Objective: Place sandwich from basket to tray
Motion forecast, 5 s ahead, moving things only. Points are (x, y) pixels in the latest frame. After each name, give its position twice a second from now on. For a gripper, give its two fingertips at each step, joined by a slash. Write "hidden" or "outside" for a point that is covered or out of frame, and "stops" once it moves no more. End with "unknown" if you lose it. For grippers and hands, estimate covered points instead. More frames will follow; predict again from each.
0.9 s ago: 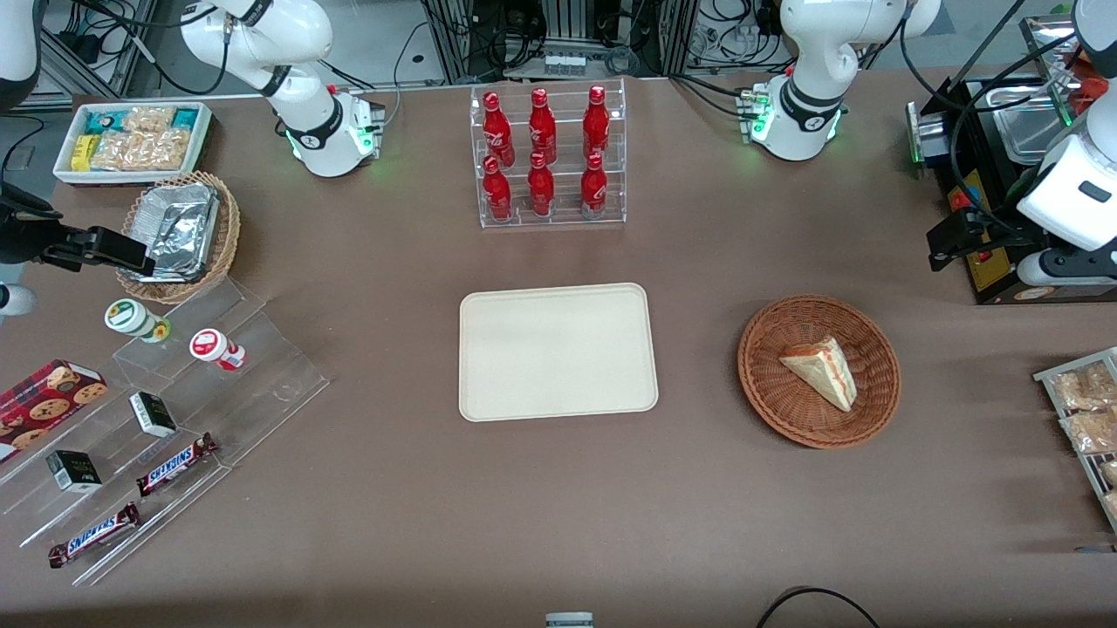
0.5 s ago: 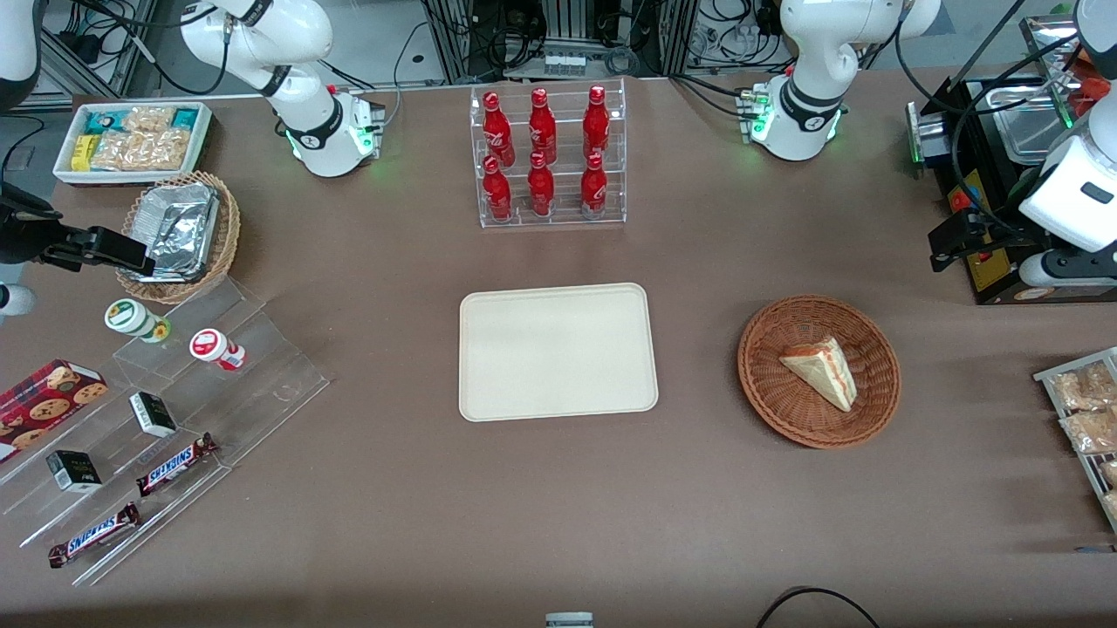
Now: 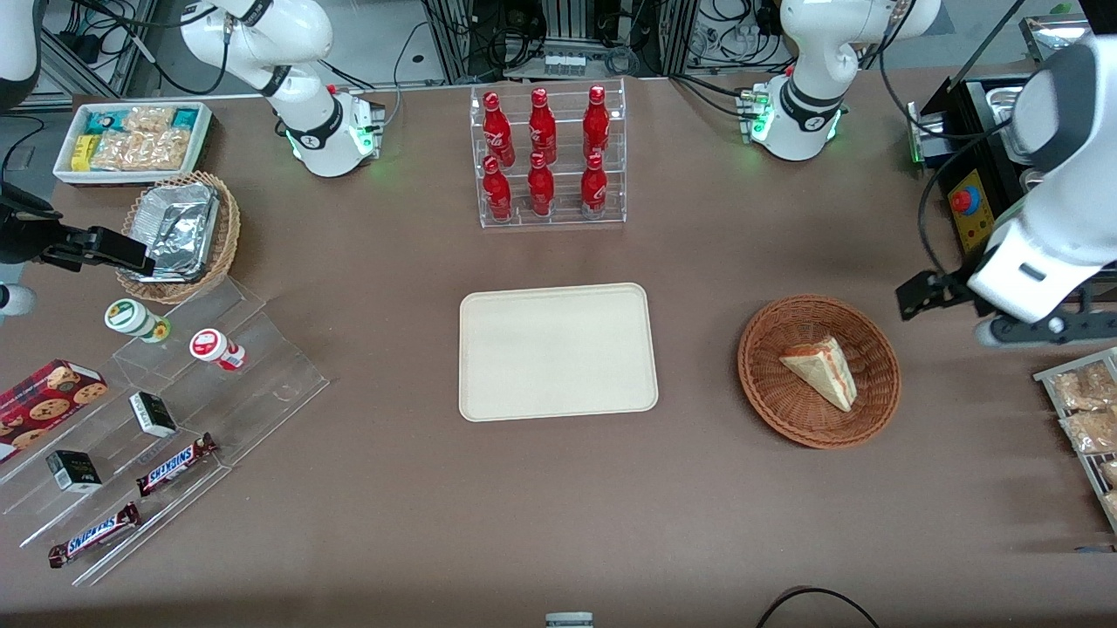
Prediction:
triangular sandwich: (824, 372) (824, 372) (824, 372) (824, 372) (824, 372) (824, 372) (826, 376) (833, 368) (757, 361) (670, 350) (583, 341)
gripper: (903, 316)/(972, 312) (862, 352)/(916, 337) (840, 360)/(880, 333) (826, 360)/(860, 332) (817, 368)/(848, 339) (812, 373)/(841, 345) (817, 369)/(830, 356) (835, 357)/(840, 352) (777, 339)/(785, 335) (656, 323)/(665, 322) (574, 318)/(582, 318)

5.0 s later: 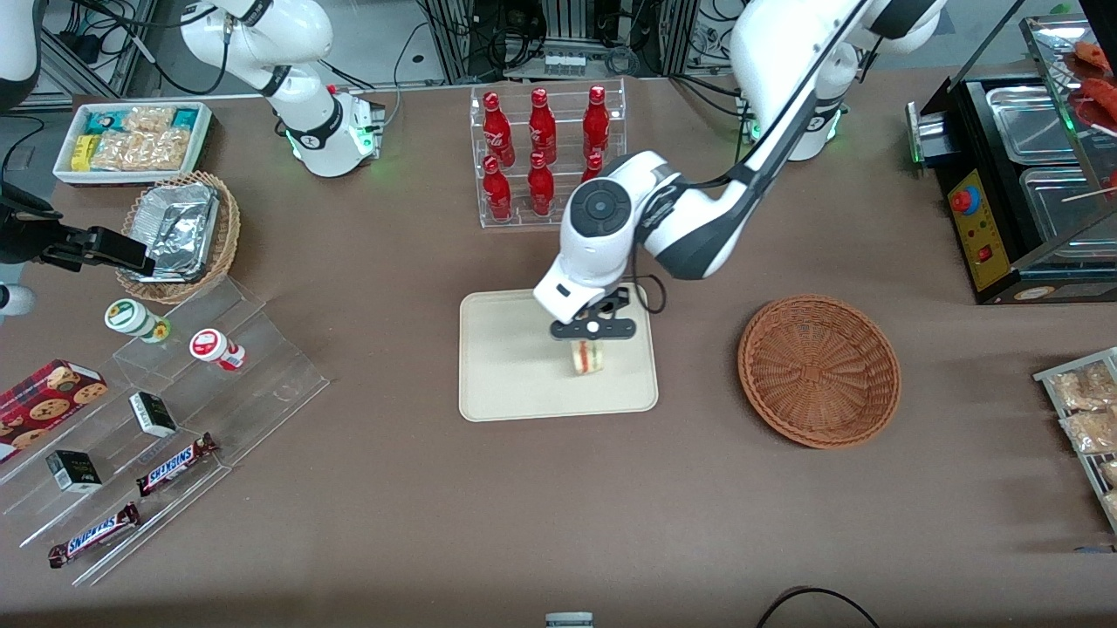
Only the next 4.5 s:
triangular sandwich: (585, 340) (556, 352) stops
gripper: (579, 317)/(587, 317) (552, 333)/(559, 333) (545, 333)/(552, 333) (532, 334)/(564, 334) (536, 332)/(588, 326) (627, 339)/(685, 322) (724, 307)/(789, 295) (833, 292)/(904, 288) (915, 295)/(989, 294) (924, 286)/(998, 285)

